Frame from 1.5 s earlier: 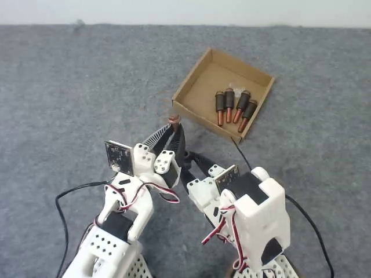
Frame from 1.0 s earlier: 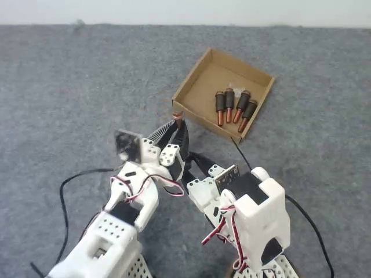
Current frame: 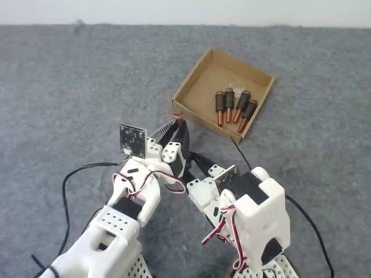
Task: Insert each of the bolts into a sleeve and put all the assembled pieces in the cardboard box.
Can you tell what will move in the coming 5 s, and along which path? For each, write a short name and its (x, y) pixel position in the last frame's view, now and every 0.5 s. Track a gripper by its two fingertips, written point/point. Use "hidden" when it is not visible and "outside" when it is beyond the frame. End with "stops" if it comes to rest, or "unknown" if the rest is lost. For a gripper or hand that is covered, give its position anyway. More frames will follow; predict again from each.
copper bolt: (180, 122) (181, 126) (182, 129) (182, 134) (184, 143) (186, 149) (189, 152) (191, 153) (191, 153) hidden hidden
left gripper: (176, 120)/(184, 120) (177, 125)/(185, 125) (178, 129)/(186, 129) (178, 135)/(186, 136) (180, 143)/(188, 145) (180, 148)/(192, 151) (181, 148)/(201, 155) (180, 148)/(205, 156) (176, 146)/(201, 152) (169, 139)/(193, 142) (163, 146)/(177, 148)

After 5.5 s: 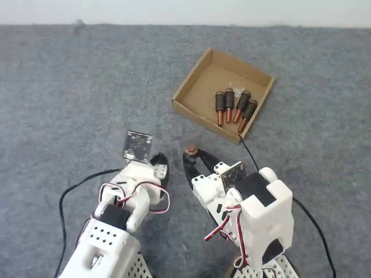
copper bolt: (191, 155) (191, 155) (191, 155) (191, 155) (194, 154) (199, 150) (213, 137) (225, 118) (234, 98) (236, 111) (240, 106)
black sleeve: (191, 156) (191, 156) (191, 156) (191, 156) (194, 155) (199, 150) (213, 135) (225, 116) (235, 94) hidden (241, 102)
left gripper: (157, 154)/(162, 153) (152, 181)/(157, 181) (134, 171)/(139, 170) (130, 166)/(135, 165) (122, 159)/(127, 159) (118, 161)/(123, 160) (118, 163)/(123, 162) stops
right gripper: (184, 154)/(198, 149) (184, 154)/(198, 149) (184, 154)/(198, 149) (184, 154)/(198, 149) (187, 153)/(201, 149) (192, 148)/(206, 143) (206, 134)/(220, 130) (217, 116)/(232, 113) (227, 94)/(242, 92) (233, 103)/(246, 104) (235, 100)/(248, 103)

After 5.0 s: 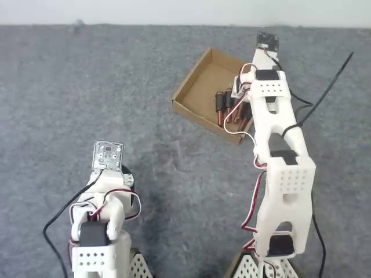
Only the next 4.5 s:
copper bolt: (240, 107) (236, 104) (235, 104) stops
black sleeve: (241, 103) (237, 99) stops
left gripper: (119, 166)/(123, 165) (119, 166)/(123, 165) (119, 166)/(123, 165) (119, 166)/(123, 165) (119, 166)/(123, 165) (119, 166)/(123, 165) (119, 171)/(124, 170) (120, 176)/(125, 175) stops
right gripper: (235, 100)/(248, 103) (232, 96)/(245, 99) (246, 93)/(260, 96) (261, 91)/(276, 93) (265, 114)/(278, 116) (255, 147)/(262, 146) (245, 170)/(250, 168) (239, 188)/(244, 186) (239, 193)/(244, 191) (239, 193)/(244, 191)

